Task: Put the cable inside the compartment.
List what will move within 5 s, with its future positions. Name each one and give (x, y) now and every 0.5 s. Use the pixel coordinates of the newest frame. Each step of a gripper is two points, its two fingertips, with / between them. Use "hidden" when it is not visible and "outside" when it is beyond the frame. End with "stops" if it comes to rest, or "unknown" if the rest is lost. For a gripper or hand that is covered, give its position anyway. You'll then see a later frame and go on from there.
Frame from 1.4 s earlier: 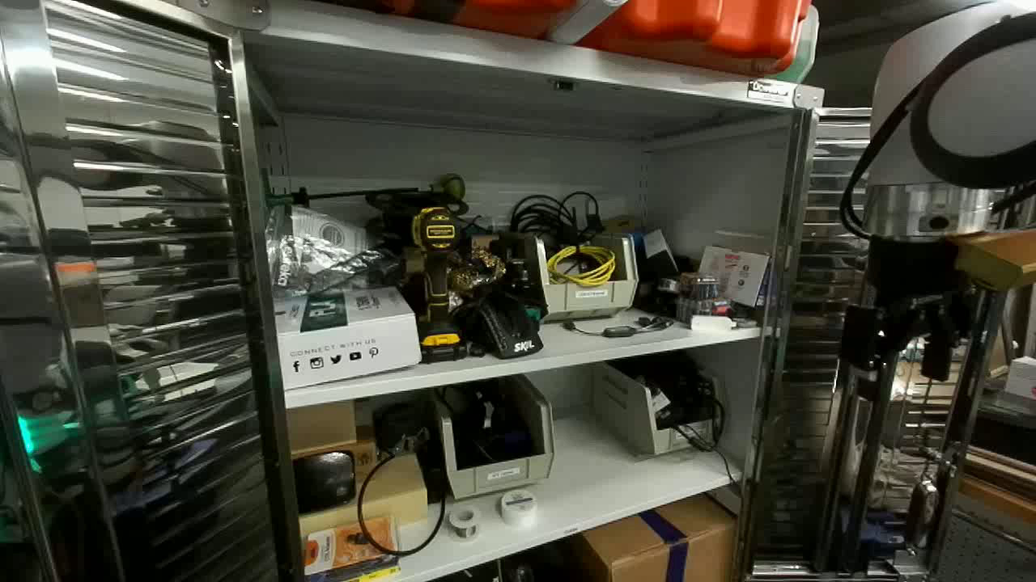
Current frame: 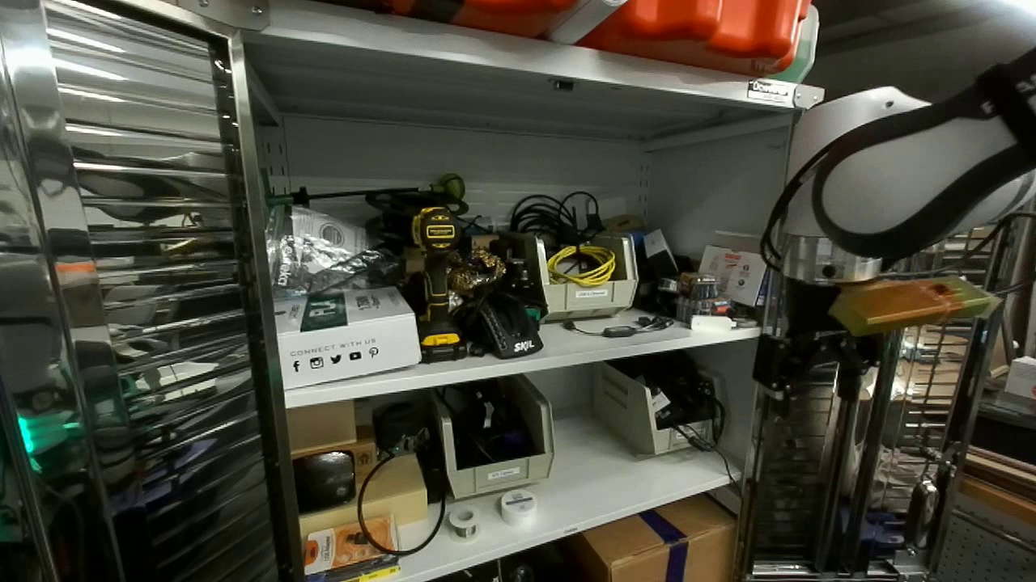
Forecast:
black cable with inline adapter: (620, 328) (620, 328) (620, 328) (620, 328) (620, 328) (620, 328) (620, 328) (619, 328) (611, 330) (612, 331) (646, 329)
gripper: (844, 400)/(783, 414) (774, 355)/(711, 357) (736, 334)/(677, 325) (693, 332)/(642, 317) (666, 326)/(620, 310) (655, 335)/(610, 320) (653, 340)/(607, 328) (651, 342)/(606, 332) (636, 338)/(609, 333) (642, 337)/(624, 334) (677, 327)/(657, 325)

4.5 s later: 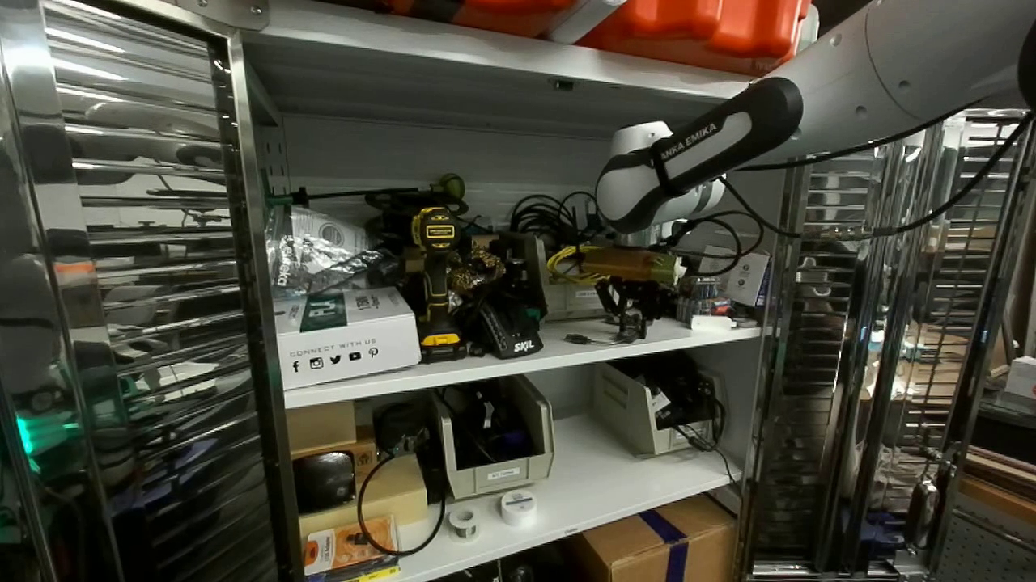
black cable with inline adapter: (612, 331) (648, 328) (641, 291) (605, 258) (592, 260) (581, 264) (572, 268) (576, 270) stops
gripper: (643, 337)/(625, 334) (680, 325)/(659, 323) (686, 280)/(666, 275) (651, 236)/(634, 227) (631, 216)/(616, 207) (599, 222)/(584, 215) (583, 272)/(568, 270) (599, 250)/(564, 244) (610, 234)/(568, 221) (607, 318)/(560, 306) (634, 402)/(575, 395)

